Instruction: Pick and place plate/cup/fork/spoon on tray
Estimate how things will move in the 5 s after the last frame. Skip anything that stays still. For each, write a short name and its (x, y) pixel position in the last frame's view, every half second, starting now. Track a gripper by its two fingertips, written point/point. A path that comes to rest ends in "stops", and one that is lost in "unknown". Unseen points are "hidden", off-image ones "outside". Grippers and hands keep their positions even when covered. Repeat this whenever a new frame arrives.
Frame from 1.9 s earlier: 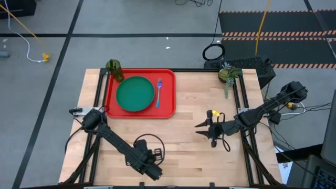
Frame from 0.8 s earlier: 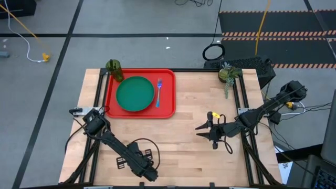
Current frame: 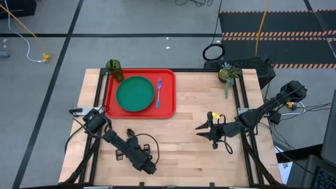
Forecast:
spoon with blue handle: (136, 144) (138, 143) (137, 143) (139, 142) (142, 137) (146, 133) (154, 122) (164, 107) (167, 98) (170, 90) (170, 90)
robot's left gripper: (130, 147)/(132, 147) (135, 142)/(137, 142) (136, 140)/(139, 139) (133, 139)/(138, 138) (137, 137)/(138, 137) (140, 132)/(140, 132) (155, 117)/(155, 117) (167, 100)/(168, 100) (175, 88)/(175, 88) (173, 82)/(174, 82) (171, 83)/(172, 83)

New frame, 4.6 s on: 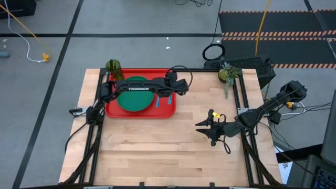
spoon with blue handle: (171, 88) (169, 90) (168, 92) stops
robot's left gripper: (173, 83)/(174, 83) (171, 84)/(172, 84) (169, 86)/(169, 86) (168, 89)/(168, 89) (167, 91)/(168, 91) (167, 91)/(167, 91) (166, 89)/(166, 89) (166, 88)/(167, 88) (164, 86)/(168, 87) (171, 96)/(175, 97) (169, 102)/(170, 102)

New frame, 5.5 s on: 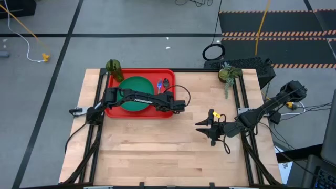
robot's left gripper: (166, 104)/(167, 104) (165, 103)/(166, 103) (165, 103)/(166, 103) (168, 98)/(168, 98) (169, 101)/(169, 102) (167, 106)/(167, 107) (167, 117)/(168, 117) (171, 129)/(171, 130) (157, 130)/(157, 131) (152, 125)/(152, 126) (152, 115)/(152, 116)
robot's right gripper: (196, 129)/(195, 124) (196, 129)/(195, 124) (196, 129)/(195, 124) (196, 129)/(195, 124) (196, 129)/(195, 124) (196, 126)/(196, 125) (202, 129)/(202, 129) (203, 133)/(203, 133) (207, 132)/(207, 132) (209, 128)/(209, 128) (210, 122)/(210, 122)

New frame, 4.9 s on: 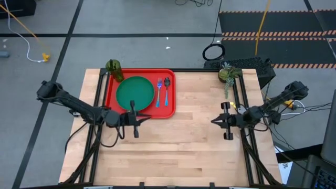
robot's left gripper: (152, 117)/(153, 118) (151, 113)/(151, 114) (151, 113)/(151, 114) (151, 113)/(151, 114) (151, 113)/(151, 114) (151, 113)/(151, 114) (151, 113)/(151, 114) (151, 113)/(151, 113) (151, 113)/(151, 113) (149, 113)/(149, 114) (143, 115)/(143, 116)
robot's right gripper: (211, 123)/(211, 123) (207, 121)/(207, 121) (208, 123)/(208, 123) (210, 119)/(210, 119) (213, 120)/(213, 120) (210, 115)/(210, 115) (210, 117)/(210, 117) (210, 116)/(210, 116) (210, 112)/(210, 112) stops

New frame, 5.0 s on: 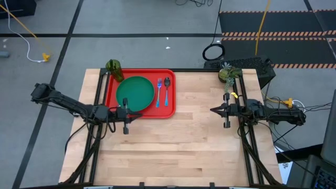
robot's left gripper: (143, 115)/(143, 116) (142, 116)/(142, 117) (142, 113)/(142, 114) (142, 110)/(142, 111) (142, 108)/(142, 109) (140, 106)/(140, 107) (137, 107)/(137, 108) (134, 109)/(134, 110) (133, 113)/(133, 114) stops

